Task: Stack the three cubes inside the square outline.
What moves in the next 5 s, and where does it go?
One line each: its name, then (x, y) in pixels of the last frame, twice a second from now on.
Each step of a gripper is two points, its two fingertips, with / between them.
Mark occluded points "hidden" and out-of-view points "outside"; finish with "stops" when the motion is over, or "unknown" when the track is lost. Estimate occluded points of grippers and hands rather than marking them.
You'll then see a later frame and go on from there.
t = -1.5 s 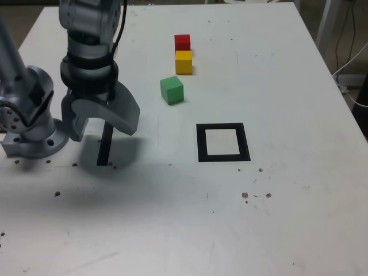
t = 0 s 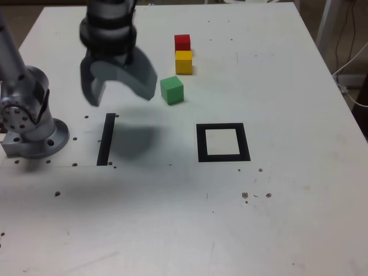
red cube: (183, 45) (183, 45) (183, 45) (183, 45) (183, 45) (183, 45) (184, 42) (186, 37) (189, 31) (201, 42) (210, 83)
gripper: (151, 108)/(101, 98) (175, 70)/(128, 61) (191, 45)/(147, 38) (198, 33)/(159, 27) (202, 41)/(167, 34) (191, 53)/(170, 48) (179, 51)/(171, 49) (179, 51)/(172, 49) (191, 35)/(183, 33) (203, 48)/(194, 46) (207, 95)/(197, 93)

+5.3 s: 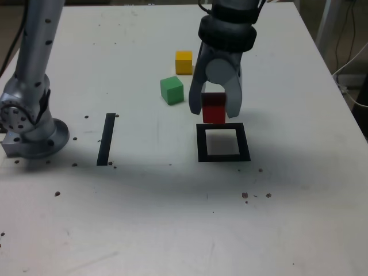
red cube: (214, 108) (218, 121) (219, 131) stops
yellow cube: (184, 63) (184, 63) (184, 63) (184, 63) (184, 63) (184, 63) (184, 63) (184, 63) (183, 63) (182, 63) (192, 56)
gripper: (215, 113)/(205, 111) (221, 124)/(211, 122) (219, 139)/(210, 137) (251, 149)/(205, 137) (242, 125)/(195, 115) (212, 64)/(168, 56) (200, 55)/(161, 46) (200, 68)/(168, 57) (180, 71)/(170, 67) (183, 71)/(173, 68) (190, 61)/(180, 58)

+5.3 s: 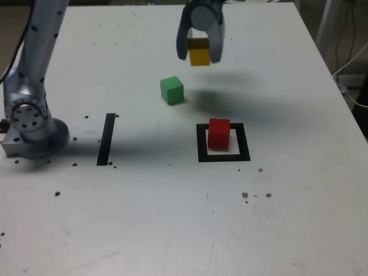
yellow cube: (199, 52) (209, 79) (214, 103) (216, 111) (217, 115) (221, 118) stops
gripper: (203, 62)/(192, 59) (212, 90)/(199, 86) (215, 114)/(203, 110) (216, 122)/(204, 118) (218, 125)/(206, 121) (254, 138)/(205, 120) (249, 130)/(200, 113) (209, 89)/(162, 78) (187, 101)/(146, 93) (181, 106)/(153, 99) (172, 107)/(160, 104)

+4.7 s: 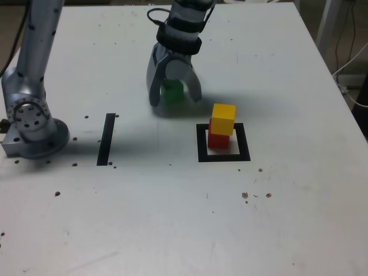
green cube: (172, 90) (172, 90) (171, 83) (187, 73) (210, 73) (220, 84) (221, 93) (222, 99) (222, 102) stops
gripper: (174, 108)/(158, 104) (172, 107)/(160, 104) (172, 100)/(159, 98) (189, 92)/(175, 89) (218, 91)/(203, 88) (224, 104)/(209, 100) (224, 114)/(209, 110) (230, 120)/(209, 115) (260, 127)/(207, 112) (244, 96)/(188, 85) (173, 85)/(118, 74)

